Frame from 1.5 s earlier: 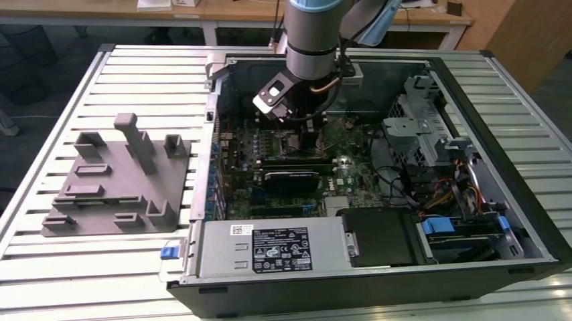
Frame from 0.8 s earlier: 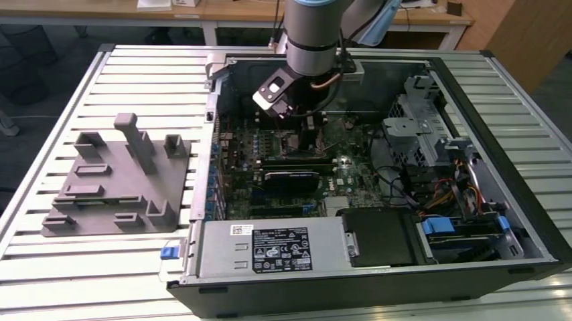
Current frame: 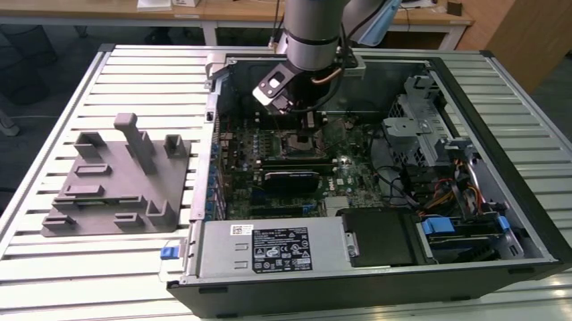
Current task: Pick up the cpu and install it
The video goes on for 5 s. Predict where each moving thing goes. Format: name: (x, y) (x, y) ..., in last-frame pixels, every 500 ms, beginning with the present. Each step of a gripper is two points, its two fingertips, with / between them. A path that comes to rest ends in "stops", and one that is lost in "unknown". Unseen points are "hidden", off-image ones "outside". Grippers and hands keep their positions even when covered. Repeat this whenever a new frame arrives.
robot gripper: (300, 141)/(307, 141) (301, 138)/(307, 138) (301, 135)/(307, 135) (301, 133)/(307, 133) (301, 130)/(308, 130) (302, 127)/(308, 127) (302, 123)/(308, 123) (302, 121)/(309, 121) (303, 118)/(309, 118) (304, 116)/(310, 116) (304, 114)/(311, 114)

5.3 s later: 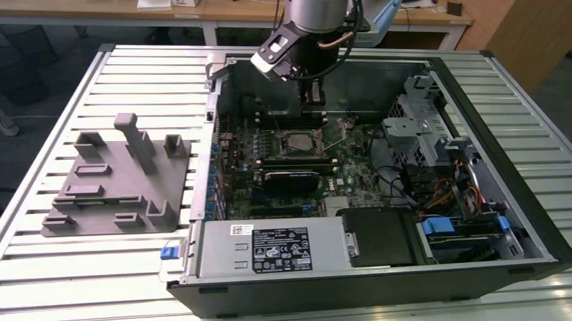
robot gripper: (305, 112)/(311, 112) (310, 115)/(316, 115) (316, 115)/(322, 115) (322, 116)/(328, 116) (328, 118)/(334, 118) (329, 121)/(336, 121) (331, 123)/(337, 123) (334, 124)/(341, 124) (336, 124)/(343, 124) (339, 125)/(345, 125) (342, 124)/(348, 124)

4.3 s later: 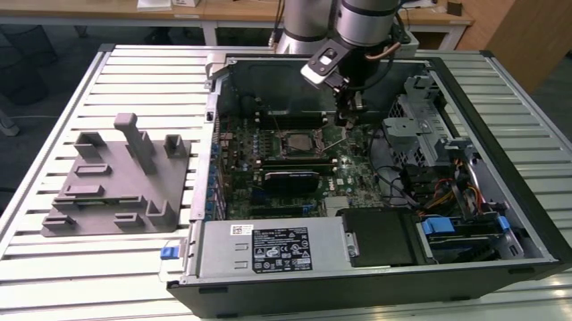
robot gripper: (338, 125)/(344, 125) (341, 124)/(347, 124) (344, 124)/(350, 124) (347, 123)/(353, 123) (350, 123)/(356, 123) (350, 126)/(357, 126) (349, 128)/(356, 128) (347, 128)/(353, 128) (344, 128)/(351, 128) stops

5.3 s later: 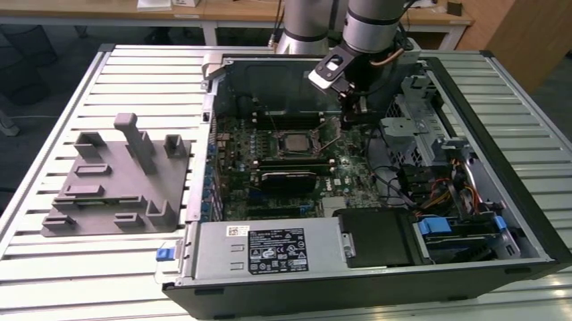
metal CPU socket load plate: (328, 135) (326, 134) (325, 134) (323, 133) (321, 133) (319, 133) (317, 132) (315, 132) (306, 136) (297, 142) (297, 143)
robot gripper: (342, 128)/(349, 128) (340, 128)/(346, 128) (337, 128)/(343, 128) (334, 127)/(341, 127) (332, 127)/(338, 127) (329, 126)/(335, 126) (326, 126)/(332, 126) (323, 126)/(329, 126) (319, 126)/(326, 126) (315, 127)/(321, 127) (307, 128)/(313, 128)

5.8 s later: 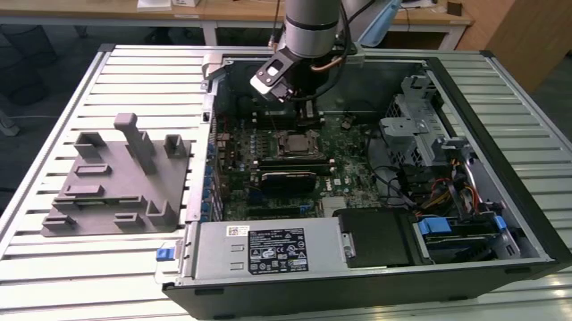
robot gripper: (298, 132)/(304, 132) (296, 133)/(302, 133) (294, 133)/(301, 133) (293, 133)/(299, 133) (290, 135)/(297, 135) (287, 137)/(294, 137) (285, 139)/(292, 139) (284, 141)/(290, 141) stops

